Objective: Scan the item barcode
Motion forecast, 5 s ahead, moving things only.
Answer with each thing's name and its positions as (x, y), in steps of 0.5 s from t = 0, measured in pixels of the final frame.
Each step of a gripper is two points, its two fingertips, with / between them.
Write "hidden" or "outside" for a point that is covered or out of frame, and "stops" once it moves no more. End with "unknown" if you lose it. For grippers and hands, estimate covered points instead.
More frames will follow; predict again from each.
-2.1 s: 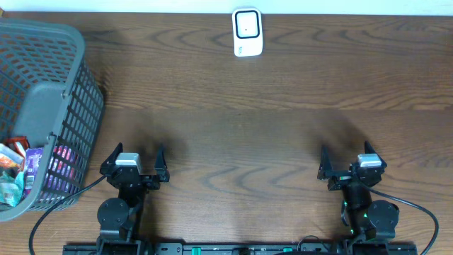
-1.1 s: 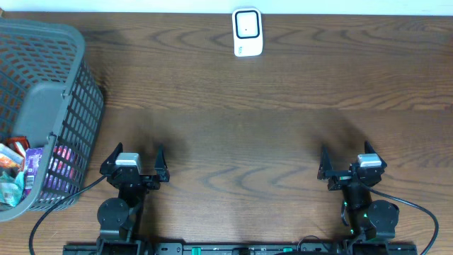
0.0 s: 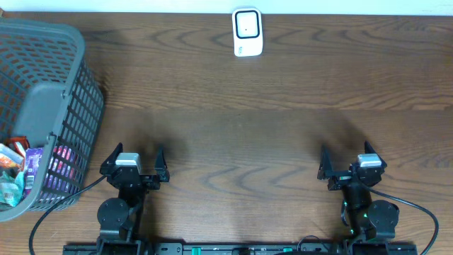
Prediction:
left gripper: (120, 143)/(161, 145) (120, 143)/(161, 145) (120, 143)/(161, 145) (96, 146)/(136, 142) (56, 152)/(95, 137) (16, 157)/(53, 132) (12, 60)/(69, 53) (9, 11)/(57, 14) (4, 11)/(38, 6) outside (0, 99)/(18, 103)

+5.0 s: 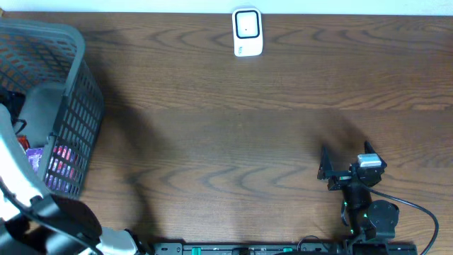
purple square package: (50, 172) (50, 172) (39, 137) (28, 102) (17, 67) (105, 47) (214, 87) (231, 118) (242, 118) (251, 116) (256, 115)
teal packet: hidden (16, 184) (17, 180) (18, 176) (19, 172) hidden (19, 172) stops
left gripper: (0, 99)/(18, 103) (21, 138)/(47, 133) (14, 109)/(32, 117) (7, 79)/(17, 100) (0, 50)/(3, 84) (84, 39)/(106, 76) (209, 69)/(217, 100) (221, 110)/(245, 110) (143, 107)/(166, 108) (54, 102)/(69, 105) (2, 111)/(17, 113)

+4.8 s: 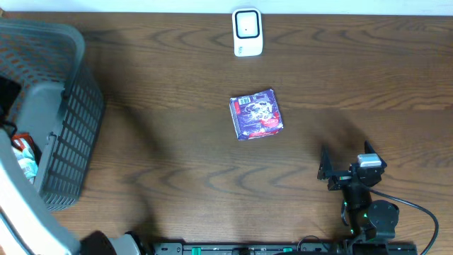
teal packet: (19, 172) (19, 172) (19, 172) (19, 172) (19, 172) (19, 172) hidden (11, 172) (15, 140) (63, 58) (188, 52)
red snack bar: (25, 159) (25, 159) hidden hidden (26, 160) (26, 160) hidden hidden (43, 160) hidden (43, 160)
left gripper: (0, 99)/(11, 103) (5, 130)/(25, 129) (13, 154)/(40, 149) (11, 146)/(36, 142) (0, 132)/(15, 140) (4, 145)/(27, 144) (7, 161)/(31, 157) (7, 163)/(25, 161) (3, 135)/(14, 139) (52, 55)/(67, 71) (180, 55)/(185, 69)

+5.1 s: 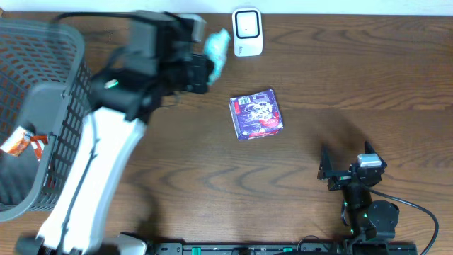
purple square package: (256, 115) (256, 115) (266, 119) (272, 122) stops
teal packet: (216, 55) (207, 107) (227, 121) (235, 117) (224, 118) stops
left gripper: (208, 59)/(211, 72) (202, 104)/(213, 108) (223, 117)/(235, 122) (229, 114)/(242, 119) (219, 111)/(242, 119) (196, 59)/(216, 80) (125, 71)/(147, 85) (43, 101)/(68, 103) (23, 136)/(48, 132) (27, 152)/(50, 147) (37, 153)/(48, 150)

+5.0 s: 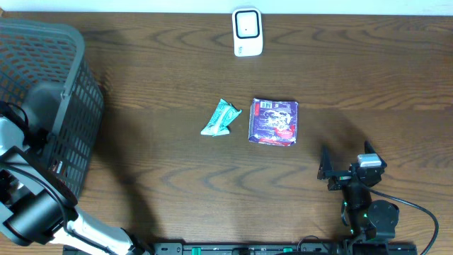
red snack bar: (50, 159) (41, 104) (38, 46) (159, 64) (194, 96) (197, 108) stops
left gripper: (37, 153)/(48, 150) (26, 101)/(34, 100) (25, 39)/(28, 49) (153, 58)/(159, 70) (189, 93)/(200, 98) (188, 96)/(218, 99) (50, 18)/(88, 32) (0, 89)/(14, 85) (1, 112)/(21, 107) (3, 135)/(27, 129) (1, 125)/(22, 120)

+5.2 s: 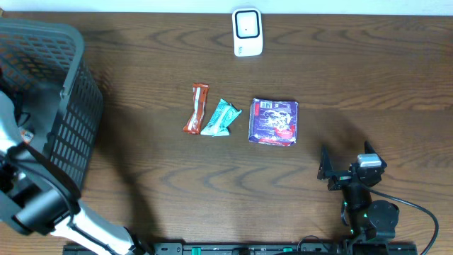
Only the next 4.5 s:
small orange and white packet: (17, 142) (17, 142) hidden hidden hidden hidden (33, 146) (35, 132) (40, 109) (36, 80)
left gripper: (0, 122)/(20, 116) (1, 117)/(24, 111) (14, 138)/(40, 132) (18, 140)/(43, 135) (15, 136)/(40, 130) (7, 139)/(30, 134) (15, 147)/(32, 139) (23, 135)/(35, 124) (28, 113)/(36, 102) (21, 86)/(25, 72)

